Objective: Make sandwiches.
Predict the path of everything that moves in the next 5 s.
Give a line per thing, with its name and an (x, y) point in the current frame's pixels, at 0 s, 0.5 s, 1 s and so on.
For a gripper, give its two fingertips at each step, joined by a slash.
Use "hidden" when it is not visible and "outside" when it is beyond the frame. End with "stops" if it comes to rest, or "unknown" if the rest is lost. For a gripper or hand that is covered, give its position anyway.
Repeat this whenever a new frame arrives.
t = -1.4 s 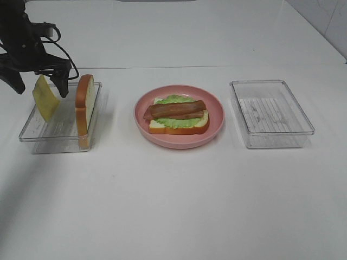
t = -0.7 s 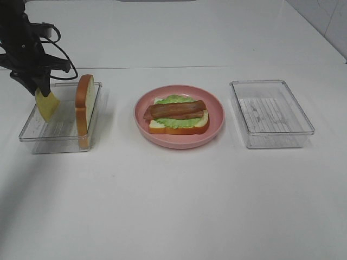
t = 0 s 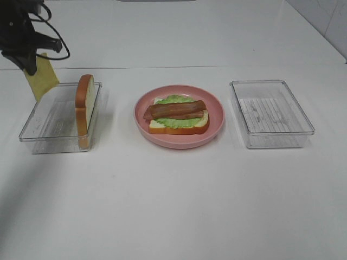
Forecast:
yellow cheese slice: (41, 77) (97, 77) (153, 77) (197, 81) (192, 95) (187, 103) (182, 109) stops
white bread slice: (85, 110) (85, 110) (85, 110) (85, 110) (85, 110) (85, 110) (85, 110) (85, 110) (85, 110) (85, 110) (76, 107)
black robot gripper: (26, 73)/(33, 75) (84, 74)/(90, 76) (143, 75)/(148, 77) (189, 80)/(194, 81) (185, 95)/(191, 95) (174, 96)/(187, 94) (146, 76)/(191, 74) (72, 52)/(125, 53) (49, 64)/(98, 67) (59, 101)/(99, 105) (64, 103)/(79, 107)

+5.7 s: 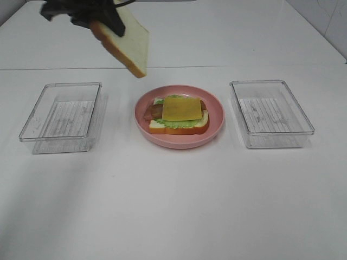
white bread slice: (122, 38) (178, 61) (183, 84) (182, 96) (177, 101) stops
black robot gripper: (107, 34)/(121, 36) (164, 63)/(177, 61) (171, 85)/(183, 82) (159, 92)/(179, 87) (135, 88)/(169, 80) (75, 53)/(116, 56) (12, 33)/(35, 37) outside outside outside outside

